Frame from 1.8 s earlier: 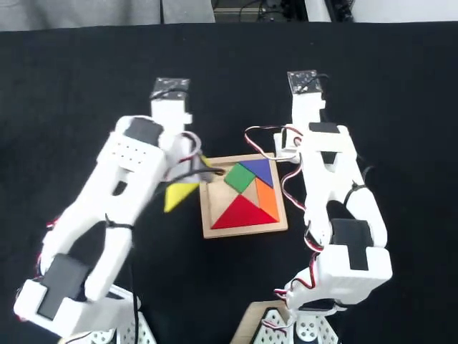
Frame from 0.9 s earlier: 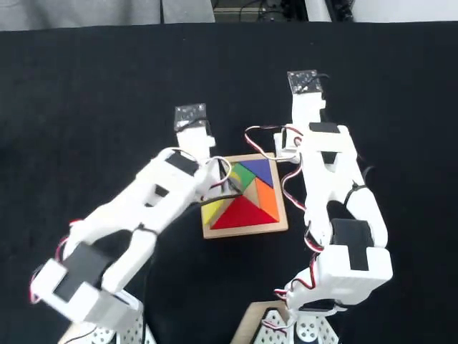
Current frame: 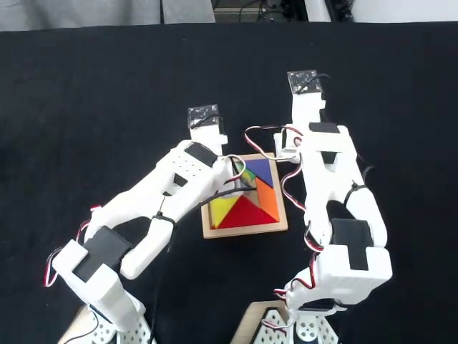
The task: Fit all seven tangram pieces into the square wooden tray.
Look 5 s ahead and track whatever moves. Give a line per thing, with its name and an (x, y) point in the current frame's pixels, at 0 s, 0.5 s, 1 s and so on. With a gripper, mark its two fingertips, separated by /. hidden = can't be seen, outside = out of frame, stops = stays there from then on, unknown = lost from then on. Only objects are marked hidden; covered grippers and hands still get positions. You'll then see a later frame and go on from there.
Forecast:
left gripper: (207, 187)/(245, 182) (205, 187)/(243, 181) (227, 198)/(266, 200) (235, 203)/(274, 209) (234, 204)/(273, 210) (221, 194)/(262, 198) (128, 175)/(179, 169) (104, 175)/(154, 163) (101, 181)/(147, 164) (98, 187)/(140, 165) (97, 186)/(138, 162)
right gripper: (306, 153)/(313, 153) (306, 153)/(313, 153) (320, 147)/(328, 148) (326, 145)/(333, 145) (326, 145)/(333, 145) (326, 145)/(333, 145) (326, 145)/(333, 145) (327, 141)/(334, 141) (328, 137)/(336, 135) (330, 133)/(337, 129) (336, 132)/(342, 124)

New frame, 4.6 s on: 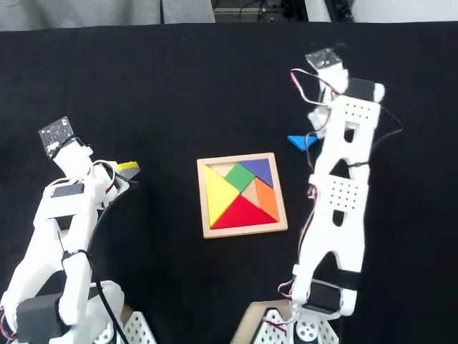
small blue triangle: (303, 142) (303, 142) (303, 142) (303, 142) (303, 142) (303, 142) (298, 146) (293, 150) (290, 153) (289, 156) (287, 159)
right gripper: (330, 132)/(337, 128) (337, 132)/(343, 123) (314, 144)/(322, 126) (308, 147)/(317, 130) (306, 148)/(311, 133) (306, 148)/(311, 135) (302, 152)/(306, 139) (297, 156)/(301, 143) (293, 157)/(299, 145) (289, 157)/(297, 147) (286, 158)/(295, 149)

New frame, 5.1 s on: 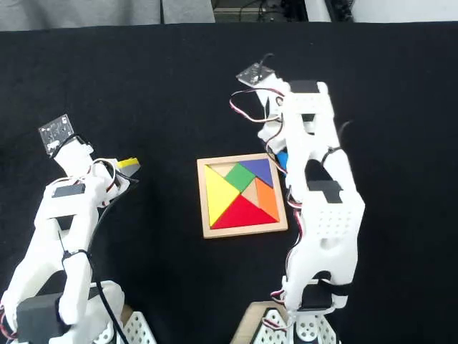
small blue triangle: (286, 159) (288, 163) (291, 169) (293, 174) (293, 174) hidden hidden hidden hidden hidden hidden
right gripper: (285, 158)/(294, 149) (291, 159)/(301, 149) (306, 159)/(315, 148) (318, 164)/(326, 150) (310, 175)/(318, 158) (297, 182)/(310, 164) (292, 182)/(305, 167) (292, 181)/(302, 170) (294, 180)/(303, 169) (290, 177)/(298, 166) (266, 172)/(272, 160)

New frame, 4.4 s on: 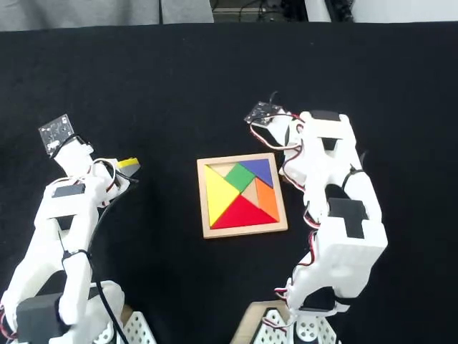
left gripper: (97, 186)/(138, 161) (97, 186)/(138, 161) (97, 186)/(138, 161) (97, 186)/(138, 161) (97, 186)/(138, 161) (97, 186)/(138, 161) (97, 186)/(138, 161) (97, 186)/(138, 161) (97, 186)/(138, 161) (94, 173)/(140, 153) (67, 151)/(126, 138)
right gripper: (295, 178)/(303, 168) (271, 173)/(277, 162) (246, 168)/(251, 156) (230, 168)/(233, 156) (227, 174)/(229, 161) (226, 171)/(231, 158) (226, 170)/(232, 158) (227, 165)/(233, 154) (244, 162)/(251, 151) (272, 153)/(283, 144) (287, 150)/(305, 141)

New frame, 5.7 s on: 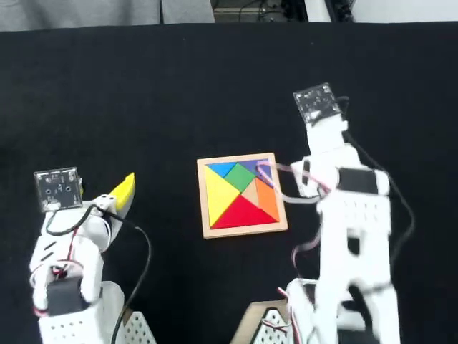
large yellow triangle: (218, 195) (216, 195) (203, 196) (190, 196) stops
small blue triangle: (221, 168) (219, 169) (207, 169) (195, 170) stops
square wooden tray with tangram pieces: (243, 196) (240, 196) (227, 196) (214, 197) stops
left gripper: (81, 179)/(133, 173) (80, 186)/(128, 173) (81, 188)/(128, 176) (82, 188)/(129, 176) (89, 189)/(131, 180) (96, 190)/(119, 186) (101, 184)/(113, 182) (102, 195)/(111, 195) (102, 208)/(109, 208) stops
right gripper: (312, 178)/(324, 173) (287, 194)/(298, 189) (269, 197)/(280, 192) (258, 193)/(270, 188) (280, 164)/(296, 160) (296, 173)/(310, 174) (289, 174)/(301, 173) (293, 191)/(303, 190) (298, 209)/(306, 207) stops

